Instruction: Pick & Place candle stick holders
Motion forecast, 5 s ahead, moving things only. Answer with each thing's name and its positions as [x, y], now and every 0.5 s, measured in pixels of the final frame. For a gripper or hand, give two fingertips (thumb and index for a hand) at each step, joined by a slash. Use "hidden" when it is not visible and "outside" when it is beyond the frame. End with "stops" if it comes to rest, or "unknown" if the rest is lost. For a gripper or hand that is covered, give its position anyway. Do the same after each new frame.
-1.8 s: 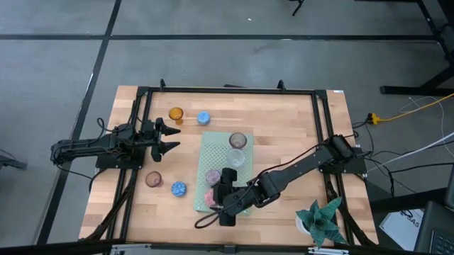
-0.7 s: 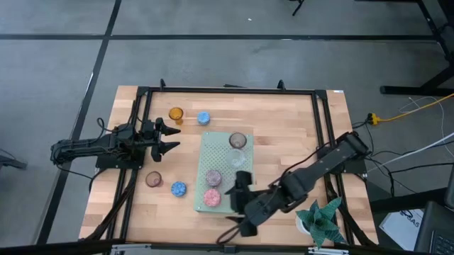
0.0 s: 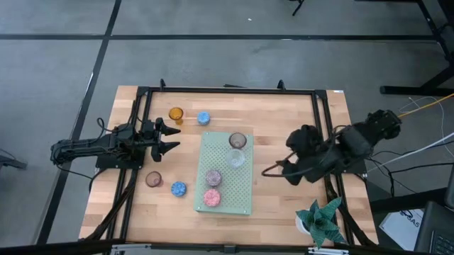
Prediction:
amber glass candle holder: [176, 115] [176, 115] [176, 115] [176, 115] [176, 115] [176, 115] [176, 115] [177, 115] [181, 111] [186, 107] [195, 110]
robot's left gripper: [181, 131]/[180, 143] [181, 131]/[181, 143] [181, 131]/[181, 143] [180, 128]/[179, 138] [178, 121]/[179, 129] [178, 115]/[183, 127] [176, 111]/[180, 122] [179, 118]/[181, 125] [180, 119]/[180, 120] [182, 103]/[182, 103] [195, 115]/[195, 116]
robot's right gripper: [277, 161]/[287, 145] [280, 141]/[287, 121] [278, 125]/[285, 110] [272, 112]/[281, 101] [272, 108]/[282, 98] [273, 107]/[283, 95] [273, 109]/[282, 96] [274, 109]/[282, 95] [274, 109]/[282, 95] [266, 108]/[272, 91] [246, 116]/[246, 97]

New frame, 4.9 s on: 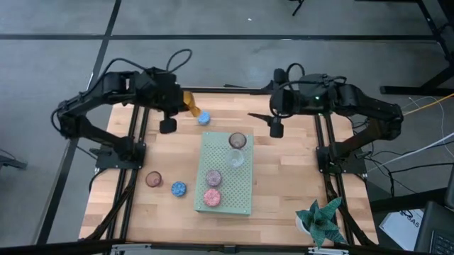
amber glass candle holder: [189, 103] [215, 135] [228, 155] [232, 162] [234, 175] [236, 181] [238, 181] [235, 179] [233, 178] [233, 178] hidden
robot's left gripper: [189, 109]/[189, 110] [213, 139]/[213, 140] [225, 164]/[225, 164] [230, 166]/[229, 166] [230, 179]/[229, 180] [235, 183]/[235, 184] [236, 186]/[236, 187] [231, 184]/[230, 185] [233, 184]/[233, 185] [233, 183]/[232, 186] [233, 188]/[230, 196]
robot's right gripper: [249, 113]/[250, 94] [239, 133]/[235, 114] [252, 149]/[245, 131] [291, 125]/[288, 106] [304, 116]/[304, 100] [303, 117]/[304, 102] [306, 117]/[310, 104] stops

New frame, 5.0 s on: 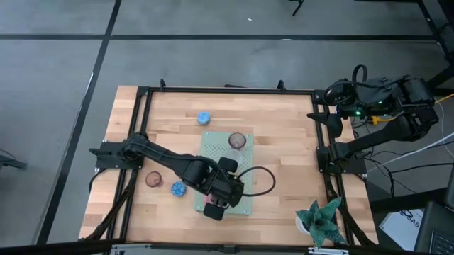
robot's left gripper: [233, 188]/[230, 196] [219, 181]/[217, 190] [194, 184]/[193, 193] [164, 181]/[163, 188] [156, 181]/[157, 187] [158, 183]/[160, 189] [157, 183]/[159, 188] [143, 173]/[147, 179] [140, 169]/[146, 177] [146, 176]/[146, 177] [150, 184]/[150, 184]
robot's right gripper: [307, 115]/[312, 102] [307, 116]/[312, 102] [307, 116]/[311, 102] [311, 119]/[315, 104] [312, 120]/[316, 105] stops

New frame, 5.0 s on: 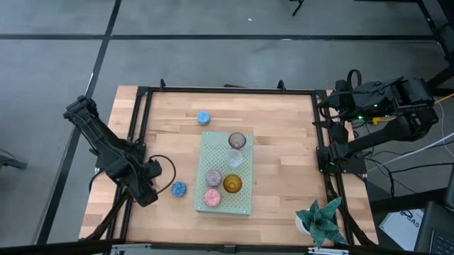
mauve glass candle holder: hidden [161, 191] [186, 200] [211, 209] [223, 206] [231, 200] stops
robot's left gripper: [150, 184]/[150, 184] [158, 190]/[158, 190] [174, 198]/[174, 198] [201, 209]/[201, 209] [223, 206]/[223, 206] [223, 202]/[223, 202] [222, 201]/[222, 201] [224, 199]/[221, 200] [225, 200]/[218, 203] [209, 183]/[204, 191] [194, 160]/[191, 169]

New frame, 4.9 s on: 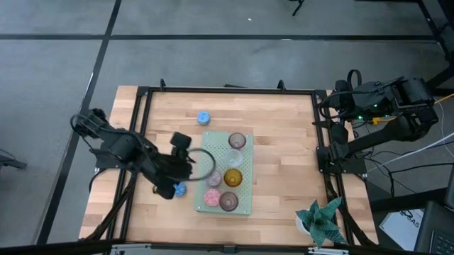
human hand: outside outside outside outside outside outside outside outside [169, 254]/[171, 243] [174, 254]/[178, 241] [176, 254]/[182, 240]
robot's left gripper: [196, 163]/[193, 172] [185, 142]/[185, 151] [181, 120]/[183, 127] [180, 109]/[183, 116] [181, 104]/[184, 111] [190, 109]/[191, 116] [194, 111]/[192, 117] [202, 106]/[200, 115] [201, 104]/[199, 117] [205, 109]/[202, 121] [207, 111]/[203, 123]
robot's right gripper: [312, 123]/[314, 107] [312, 123]/[314, 107] [304, 132]/[301, 115] [298, 146]/[294, 130] [289, 151]/[288, 136] [286, 155]/[285, 140] stops

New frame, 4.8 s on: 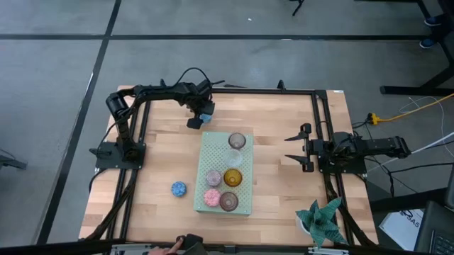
light blue candle tin: [205, 116] [206, 117] [203, 113] [199, 116] [205, 137] [212, 159] [213, 158] stops
robot's left gripper: [207, 110]/[203, 122] [208, 111]/[205, 121] [203, 97]/[202, 109] [201, 109]/[199, 123] [210, 140]/[207, 154] [215, 151]/[210, 164] [218, 150]/[212, 164] [217, 149]/[213, 164] [214, 145]/[210, 161] [198, 152]/[193, 167] [177, 169]/[170, 185]

